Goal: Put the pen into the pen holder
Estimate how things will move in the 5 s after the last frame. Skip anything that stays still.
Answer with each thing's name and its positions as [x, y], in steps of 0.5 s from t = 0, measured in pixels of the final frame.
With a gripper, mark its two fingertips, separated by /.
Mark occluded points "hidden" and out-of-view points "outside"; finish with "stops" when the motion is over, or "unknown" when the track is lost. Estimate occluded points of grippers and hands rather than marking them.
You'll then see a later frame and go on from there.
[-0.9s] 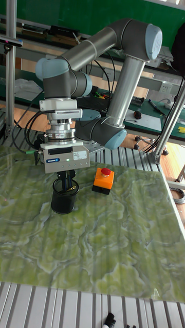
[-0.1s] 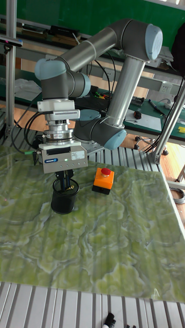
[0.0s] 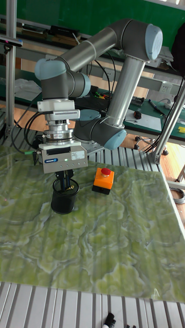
robot gripper: [63, 191]/[69, 189] [62, 191]/[68, 189] [61, 191]/[67, 189] [61, 192]/[67, 190] [62, 192]/[67, 190] [62, 191]/[67, 189] [63, 190]/[68, 188] [62, 188]/[67, 186] [60, 183]/[67, 182] [60, 177]/[70, 175] [59, 171]/[72, 169]

